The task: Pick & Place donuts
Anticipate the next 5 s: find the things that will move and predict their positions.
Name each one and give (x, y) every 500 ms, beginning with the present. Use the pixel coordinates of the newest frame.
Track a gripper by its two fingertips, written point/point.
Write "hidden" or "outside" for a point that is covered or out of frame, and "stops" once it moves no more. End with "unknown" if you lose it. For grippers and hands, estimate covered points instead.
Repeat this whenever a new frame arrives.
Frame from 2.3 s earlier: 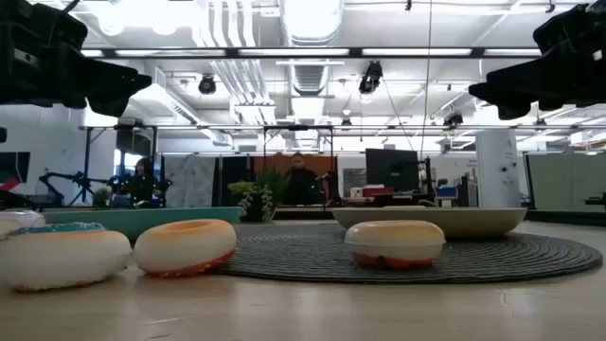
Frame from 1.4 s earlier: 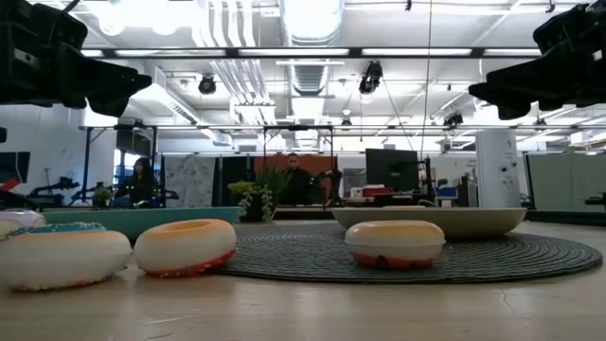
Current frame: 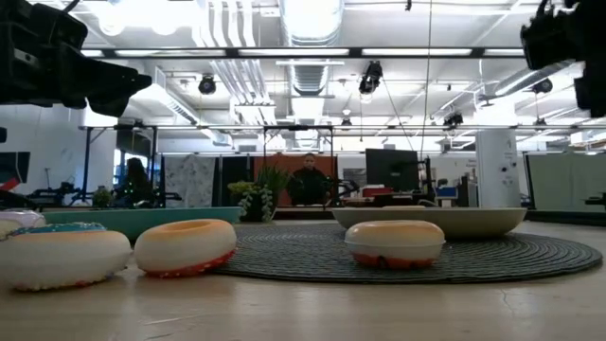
pink frosted donut: hidden hidden hidden hidden hidden hidden (465, 194) (465, 200) (466, 207) (467, 214) (467, 216)
robot's right gripper: outside outside outside outside outside outside (475, 180)/(476, 180) (470, 192)/(472, 193) (446, 154)/(457, 158) (421, 178)/(416, 171) (409, 200)/(402, 192)

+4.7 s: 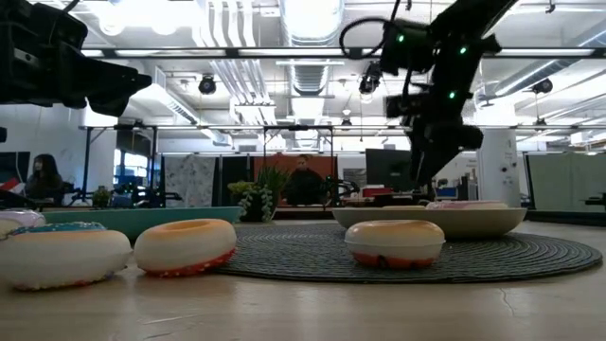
chocolate frosted donut: (404, 219) (404, 219) (404, 219) (404, 219) (404, 219) (374, 165) (342, 107) (318, 63) (306, 27) (280, 2) hidden
robot's left gripper: (148, 93)/(138, 88) (148, 93)/(138, 88) (148, 93)/(138, 88) (148, 93)/(138, 88) (148, 94)/(138, 89) (148, 94)/(138, 89) (148, 58)/(139, 46) outside (165, 32)/(160, 16) outside outside
robot's right gripper: (420, 188)/(411, 180) (401, 194)/(395, 188) (394, 202)/(394, 195) (400, 218)/(403, 211) (394, 221)/(399, 220) (355, 140)/(355, 141) (328, 78)/(328, 78) (317, 53)/(317, 54) (306, 15)/(306, 16) outside outside

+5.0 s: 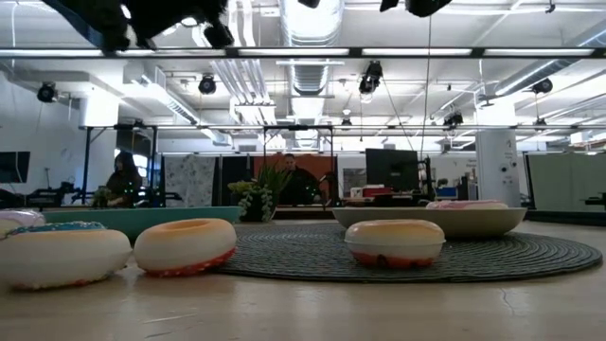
chocolate frosted donut: hidden hidden hidden hidden hidden hidden hidden hidden (344, 114) (373, 168) (381, 196)
robot's left gripper: outside outside outside outside outside outside outside (301, 33)/(301, 28) (340, 127)/(341, 122) (379, 186)/(385, 175) (373, 177)/(381, 168)
robot's right gripper: outside outside outside outside outside outside outside (359, 2)/(374, 26) (374, 15)/(391, 35) stops

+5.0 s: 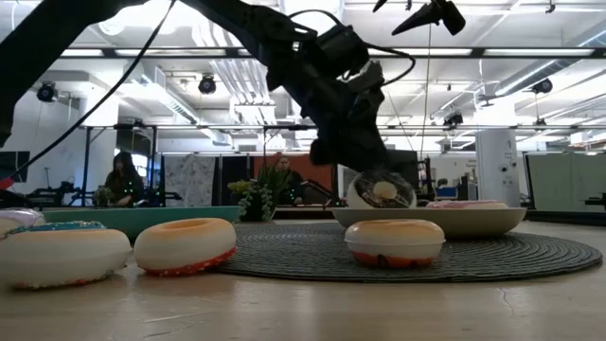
lavender frosted donut: (8, 230) (8, 230) (8, 230) (8, 230) (8, 230) (8, 230) (4, 188) (131, 151) (276, 145) (352, 161) (387, 177)
robot's left gripper: (373, 177)/(381, 168) (340, 147)/(344, 142) (202, 135)/(203, 127) (34, 175)/(26, 168) outside outside outside (83, 132)/(83, 132) (264, 148)/(264, 148) (356, 159)/(356, 159) (373, 171)/(373, 171)
robot's right gripper: (373, 15)/(391, 34) (374, 17)/(391, 35) (364, 38)/(381, 53) (346, 51)/(363, 65) (348, 55)/(365, 68) (350, 58)/(367, 70) (350, 58)/(367, 71) (348, 57)/(364, 70) (370, 48)/(385, 58) (398, 44)/(414, 52) (405, 53)/(421, 59)

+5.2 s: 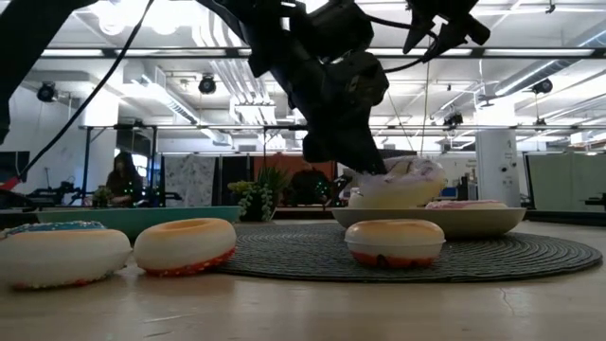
lavender frosted donut: (401, 183) (403, 194) (404, 205) stops
small pale donut: hidden hidden hidden hidden hidden hidden hidden (535, 187) (298, 113) hidden hidden
robot's left gripper: (377, 176)/(378, 174) (365, 193)/(373, 187) (331, 105)/(336, 99) (240, 85)/(245, 75) (207, 73)/(211, 59) (205, 77)/(209, 63) (205, 74)/(209, 59) (202, 69)/(205, 54) (168, 73)/(172, 58) (161, 56)/(165, 40) (154, 58)/(159, 44)
robot's right gripper: (405, 55)/(421, 62) (408, 58)/(424, 64) (414, 65)/(428, 72) (503, 80)/(516, 99) outside outside outside (520, 170)/(520, 172) (254, 120)/(255, 121) (179, 169)/(180, 170) (195, 189)/(205, 193)

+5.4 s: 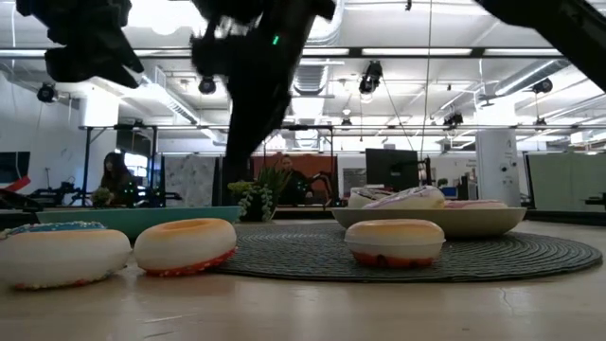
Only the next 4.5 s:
small red frosted donut: (395, 244) (395, 244) (395, 244) (395, 244) (396, 244) (393, 239) (353, 210) (309, 166) (261, 101) (232, 63)
robot's left gripper: (137, 82)/(142, 70) (135, 97)/(140, 87) (136, 100)/(141, 90) (136, 107)/(142, 98) (136, 110)/(142, 101) (137, 110)/(143, 101) (137, 110)/(143, 101) (142, 105)/(147, 96) (168, 51)/(171, 41) (186, 46)/(193, 46)
robot's right gripper: (235, 157)/(238, 161) (341, 112)/(328, 122) (496, 129)/(428, 143) (443, 202)/(392, 195) (447, 223)/(397, 214) (442, 248)/(408, 239) (391, 245)/(386, 243) (266, 125)/(266, 125) (249, 77)/(249, 77) (232, 40)/(232, 40)

